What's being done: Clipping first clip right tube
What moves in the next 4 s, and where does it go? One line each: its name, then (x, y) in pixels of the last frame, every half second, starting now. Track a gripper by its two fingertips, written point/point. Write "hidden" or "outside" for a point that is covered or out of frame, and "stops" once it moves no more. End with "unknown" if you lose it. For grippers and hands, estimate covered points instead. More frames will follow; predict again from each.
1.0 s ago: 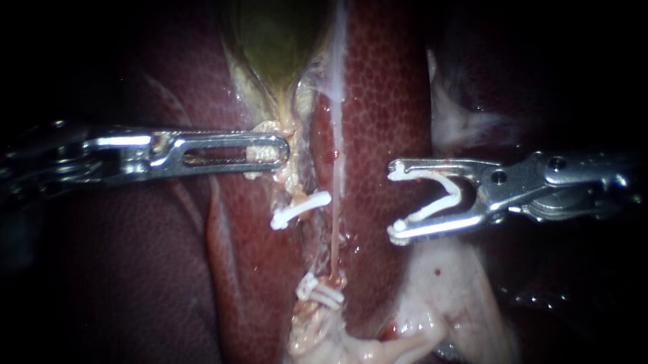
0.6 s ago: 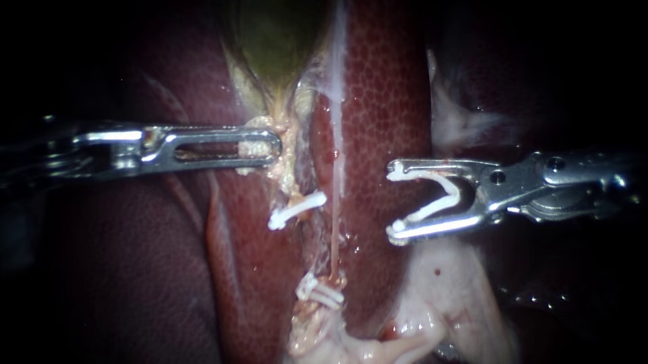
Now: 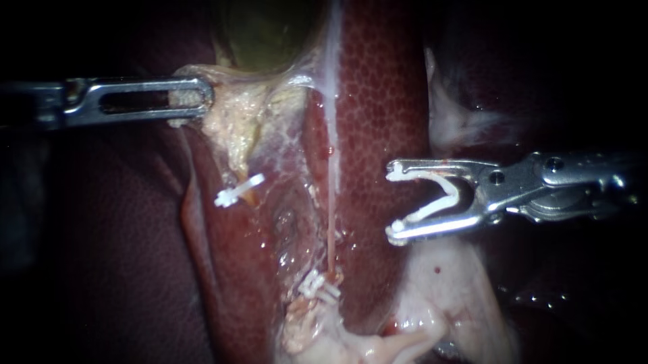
white surgical clip: (424, 196) (418, 200) (382, 222) (365, 238) (347, 253) (330, 269) (326, 266) (322, 263) (321, 262)
right gripper: (389, 166)/(388, 238) (384, 171)/(384, 242) (353, 195)/(349, 257) (338, 214)/(334, 270) (323, 233)/(320, 283) (308, 252)/(305, 296) (302, 258)/(300, 285) (298, 261)/(297, 275) (296, 262)/(296, 270)

